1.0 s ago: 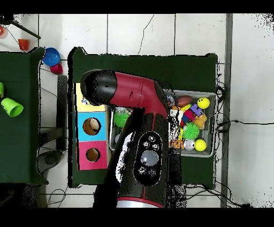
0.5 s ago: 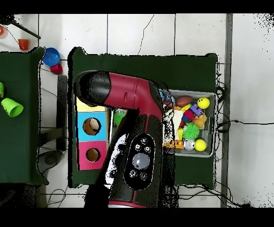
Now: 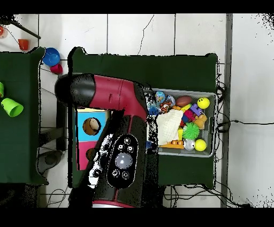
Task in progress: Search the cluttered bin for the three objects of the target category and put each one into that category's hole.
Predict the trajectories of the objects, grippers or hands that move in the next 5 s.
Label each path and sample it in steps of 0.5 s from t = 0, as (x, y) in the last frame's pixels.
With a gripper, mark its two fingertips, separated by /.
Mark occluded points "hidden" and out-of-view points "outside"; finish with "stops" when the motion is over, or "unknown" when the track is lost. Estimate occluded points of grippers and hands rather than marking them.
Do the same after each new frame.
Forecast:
gripper: (104, 95)/(104, 95) (92, 97)/(92, 97) (91, 98)/(91, 98) (94, 96)/(94, 96) (95, 93)/(95, 93) (95, 94)/(95, 94) (96, 94)/(96, 94) (99, 95)/(99, 95) (98, 96)/(98, 96) (97, 95)/(98, 96) (102, 94)/(104, 97)

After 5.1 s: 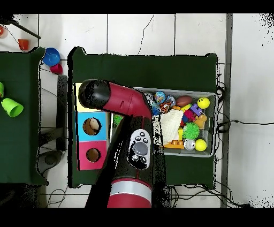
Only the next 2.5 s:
gripper: (103, 93)/(105, 97) (117, 93)/(121, 102) (134, 97)/(138, 105) (169, 102)/(173, 110) (175, 111)/(179, 119) (170, 111)/(174, 119)

